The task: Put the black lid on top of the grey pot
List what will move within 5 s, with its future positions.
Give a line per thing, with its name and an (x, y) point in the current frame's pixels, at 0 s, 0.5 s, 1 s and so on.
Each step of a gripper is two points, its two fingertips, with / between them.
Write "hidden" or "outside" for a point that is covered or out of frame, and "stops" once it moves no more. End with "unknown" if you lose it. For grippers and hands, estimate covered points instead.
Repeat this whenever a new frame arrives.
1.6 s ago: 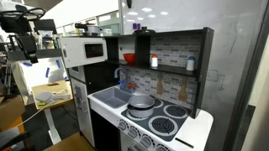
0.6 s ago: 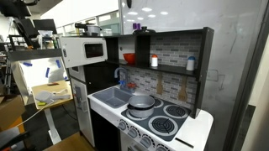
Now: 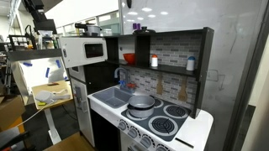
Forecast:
gripper: (44, 21)/(39, 22) (62, 13)/(56, 15) (70, 13)/(63, 15) (69, 13)/(63, 15) (82, 5)/(75, 7) (102, 9)/(95, 12) (113, 8)/(105, 12) (124, 7)/(116, 10) (133, 7)/(124, 10) (140, 12)/(131, 15) (142, 17)/(134, 18)

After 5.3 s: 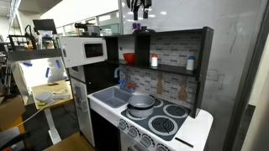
black lid: (144, 31) (144, 31) (144, 31) (144, 31) (144, 31) (144, 31) (144, 31) (142, 28) (135, 20) (127, 18) (124, 28)
gripper: (145, 19)/(136, 21) (145, 20)/(136, 21) (145, 21)/(136, 23) (146, 25)/(138, 27) (148, 27)/(139, 28) (147, 28)/(140, 29) (146, 29)/(143, 30) (145, 27)/(141, 28) (138, 17)/(134, 18) (129, 13)/(125, 14) (118, 21)/(115, 22)

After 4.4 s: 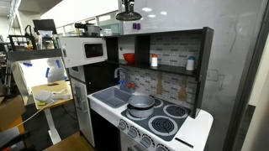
black lid: (128, 16) (124, 26) (121, 36) (118, 46) (120, 55) (120, 60) (120, 60) (124, 62) (130, 70) (135, 77) (136, 79)
gripper: (131, 13)/(128, 14) (119, 18)/(116, 19) (118, 32)/(115, 32) (123, 44)/(120, 44) (125, 55)/(122, 54) (125, 55)/(122, 54) (125, 55)/(122, 54) (126, 56)/(124, 55) (134, 67)/(132, 65) (138, 73)/(135, 72) (140, 79)/(137, 77)

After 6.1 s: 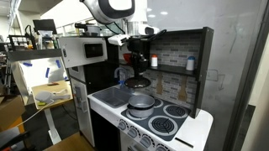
black lid: (137, 82) (137, 87) (137, 92) (137, 96) (137, 96) (139, 98) (141, 100) stops
gripper: (140, 80)/(137, 78) (139, 85)/(136, 82) (140, 90)/(138, 87) (139, 94)/(136, 91) (140, 94)/(137, 91) (141, 95)/(138, 92) (142, 97)/(139, 94) (143, 96)/(140, 93) (145, 97)/(142, 94) stops

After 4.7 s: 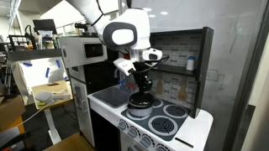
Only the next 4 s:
gripper: (145, 97)/(142, 94) (145, 97)/(142, 93) (145, 97)/(140, 92) (147, 98)/(138, 90) (142, 95)/(133, 87) (131, 94)/(122, 86) (117, 93)/(108, 85) (104, 89)/(96, 80) (102, 89)/(95, 81)

